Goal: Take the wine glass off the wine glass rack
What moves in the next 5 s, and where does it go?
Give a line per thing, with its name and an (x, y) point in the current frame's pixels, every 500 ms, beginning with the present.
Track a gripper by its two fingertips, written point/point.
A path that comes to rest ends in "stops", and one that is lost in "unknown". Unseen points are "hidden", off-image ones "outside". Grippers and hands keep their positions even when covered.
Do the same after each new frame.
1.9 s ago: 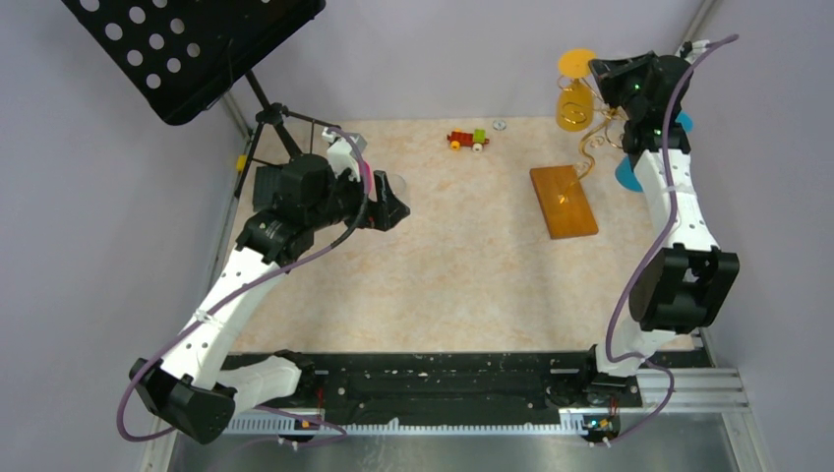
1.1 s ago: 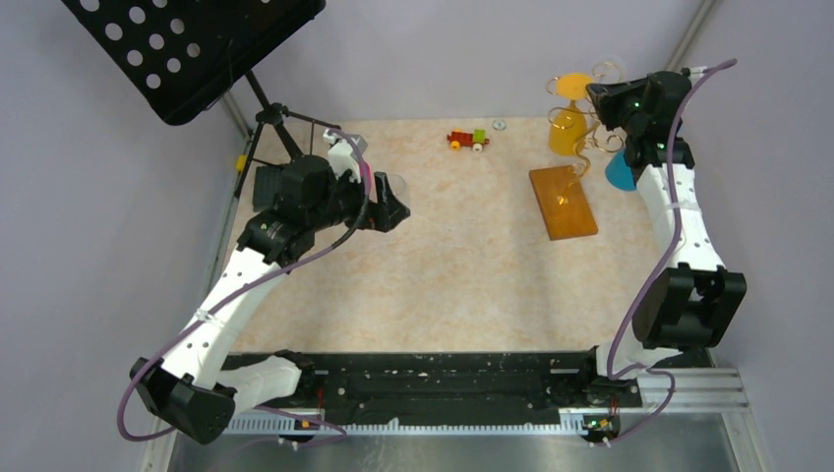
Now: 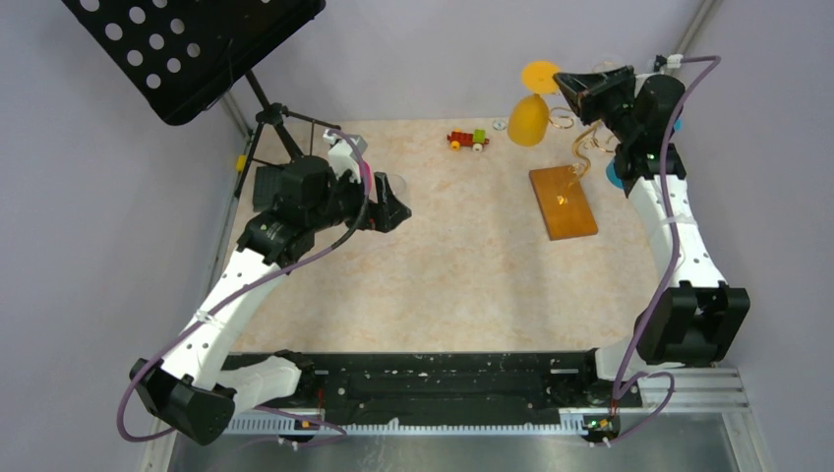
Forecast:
orange wine glass: (530, 108) (507, 113) (492, 140) (489, 167) (484, 170) (473, 174) (467, 174) (448, 165) (424, 180) (418, 214) (416, 221)
robot's left gripper: (378, 204)/(410, 210) (397, 192)/(422, 193) (434, 171)/(434, 160) (458, 192)/(454, 180) (453, 185)/(453, 175) (453, 180)/(450, 178) (445, 182)/(445, 182) (440, 163)/(440, 163) (421, 185)/(421, 185) (432, 220)/(432, 220) (428, 227)/(428, 227)
robot's right gripper: (554, 77)/(554, 77) (525, 82)/(525, 82) (532, 122)/(532, 122) (531, 144)/(531, 144) (537, 146)/(537, 146) (542, 146)/(542, 146) (545, 150)/(531, 163) (547, 177)/(541, 199) (573, 195)/(574, 215) (580, 212)/(587, 231) (601, 221)/(611, 240)

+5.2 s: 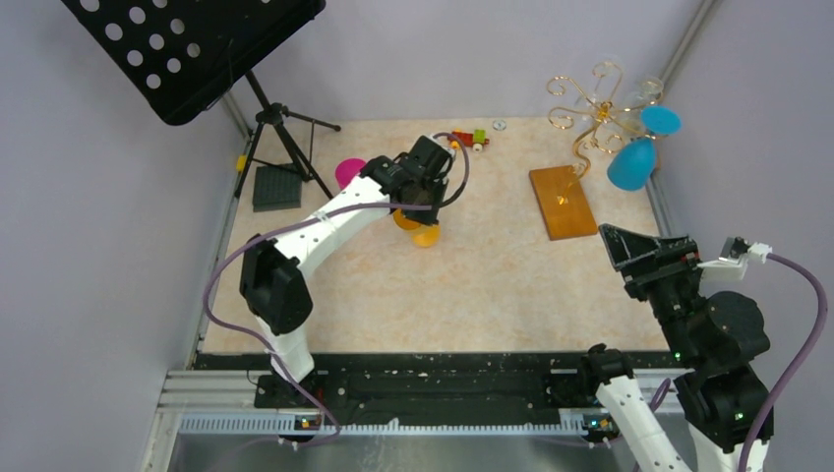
orange wine glass: (416, 219) (430, 196) stops
blue wine glass: (640, 153) (640, 153) (640, 153) (640, 153) (640, 153) (640, 153) (640, 153) (640, 153) (646, 150) (657, 147) (661, 145)
robot's left gripper: (431, 222)/(431, 222) (444, 199)/(444, 199) (437, 200)/(437, 200) (431, 184)/(451, 191) (405, 160)/(442, 173) (396, 178)/(431, 189) (393, 185)/(427, 198) (396, 191)/(429, 205) stops
robot's right gripper: (604, 223)/(614, 241) (601, 225)/(612, 242) (597, 222)/(607, 239) (593, 219)/(604, 237) (593, 139)/(624, 154) (663, 84)/(687, 105) (694, 117)/(697, 139) (675, 115)/(676, 138) (665, 122)/(666, 132) (667, 121)/(668, 125) (671, 117)/(671, 117)

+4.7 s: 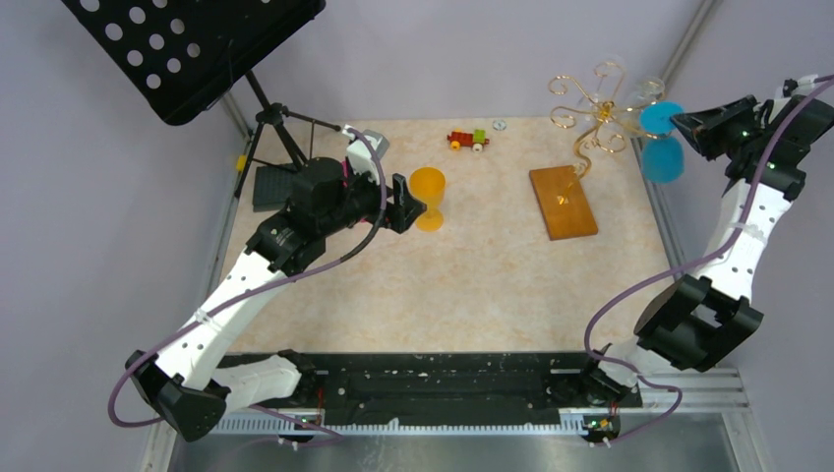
blue wine glass: (662, 145) (659, 143) (656, 141) (650, 150) (640, 150) (630, 141) (651, 132) (677, 134) (684, 162) (631, 169) (559, 167)
robot's left gripper: (396, 190)/(426, 205) (396, 190)/(426, 205) (396, 190)/(426, 205) (396, 191)/(426, 205) (398, 192)/(428, 206) (398, 192)/(428, 207) (398, 192)/(428, 207) (397, 192)/(428, 208) (399, 193)/(431, 209) (415, 196)/(444, 211) (432, 186)/(456, 190)
robot's right gripper: (672, 118)/(672, 118) (668, 118)/(668, 118) (676, 114)/(676, 114) (672, 122)/(672, 122) (662, 124)/(662, 124) (648, 111)/(648, 111) (668, 100)/(668, 100) (690, 104)/(690, 104) (707, 123)/(707, 123) (641, 163)/(641, 163) (587, 154)/(587, 154)

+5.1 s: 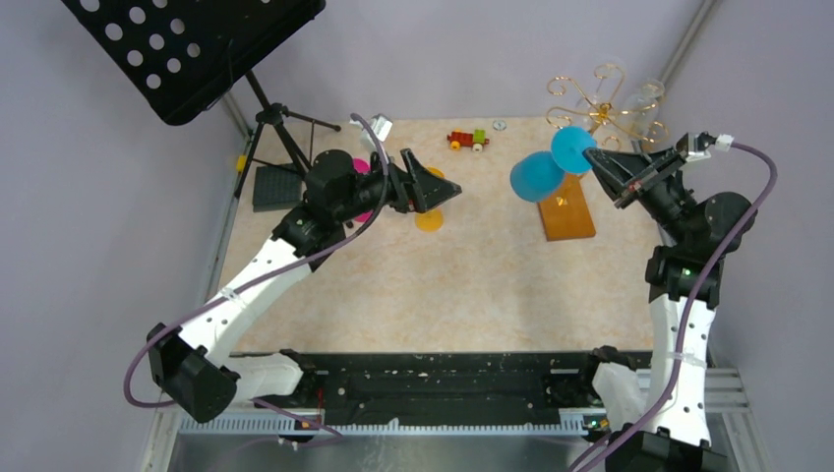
blue wine glass: (547, 167) (537, 165) (528, 174) (513, 171) (502, 167) (480, 182) (469, 204) (465, 205) (464, 205) (472, 203) (477, 203)
robot's left gripper: (438, 185)/(460, 187) (477, 177)/(477, 164) (498, 178)/(491, 170) (486, 166)/(486, 166) (482, 159)/(482, 159) (472, 166)/(472, 166) (478, 208)/(478, 208) (473, 213)/(473, 213) (473, 209)/(479, 212) (468, 200)/(489, 212) (470, 161)/(501, 176)
robot's right gripper: (585, 150)/(585, 150) (588, 153)/(588, 153) (585, 165)/(585, 165) (589, 162)/(581, 166) (585, 160)/(581, 175) (591, 183)/(598, 199) (594, 191)/(604, 207) (591, 197)/(600, 211) (588, 203)/(595, 217) (587, 203)/(595, 218) (584, 194)/(594, 213)

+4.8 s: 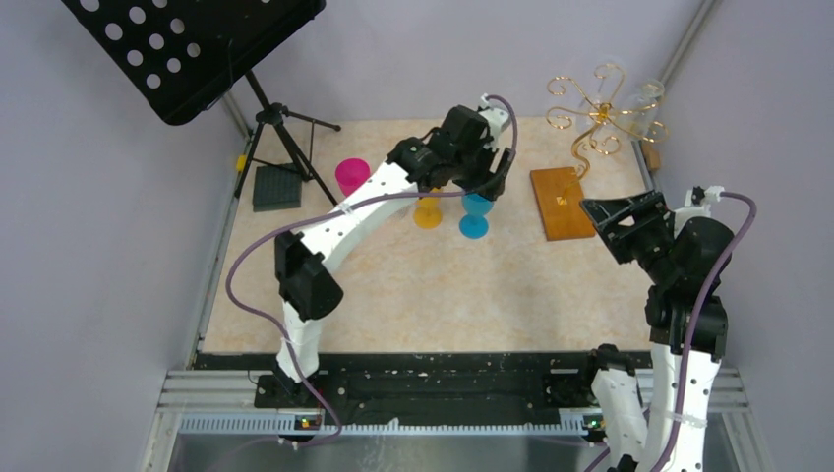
robot's left gripper: (473, 175)/(502, 190) (447, 172)/(478, 188) (411, 191)/(445, 205) (411, 201)/(443, 215) (412, 201)/(443, 214) (412, 200)/(442, 213) (412, 201)/(442, 214) (407, 199)/(438, 212) stops
robot's right gripper: (584, 200)/(594, 219) (602, 146)/(612, 162) (644, 72)/(655, 88) (685, 94)/(688, 107) (670, 90)/(671, 100) (657, 91)/(657, 96) (661, 84)/(663, 96) (671, 75)/(673, 82) (665, 81)/(666, 87) (663, 83)/(663, 91) (659, 84)/(659, 92)

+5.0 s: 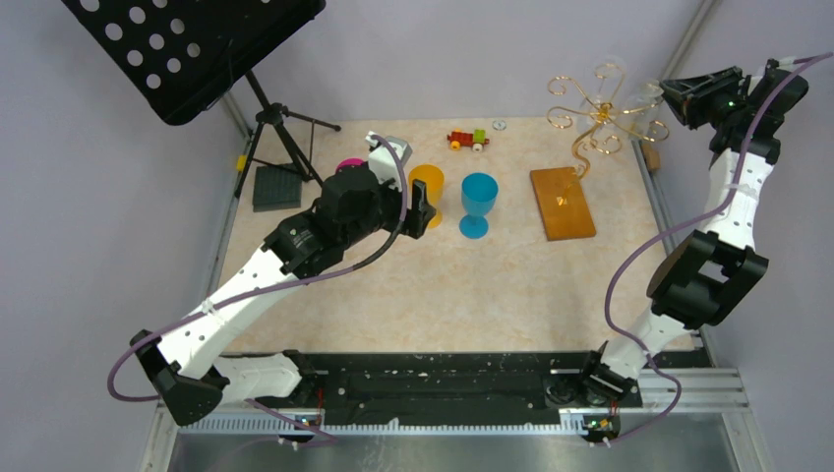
clear wine glass: (635, 115) (633, 113) (632, 111) (636, 112) (642, 116) (648, 120) (654, 124) (656, 128) (649, 122) (643, 114) (650, 105)
robot's right gripper: (659, 84)/(659, 92) (652, 82)/(652, 89) (649, 84)/(649, 87) (651, 87)/(651, 87) (657, 92)/(657, 92) (662, 100)/(662, 100) (679, 99)/(679, 99) (681, 111)/(681, 111) (669, 110)/(669, 110) (658, 97)/(658, 97) (667, 80)/(667, 80)

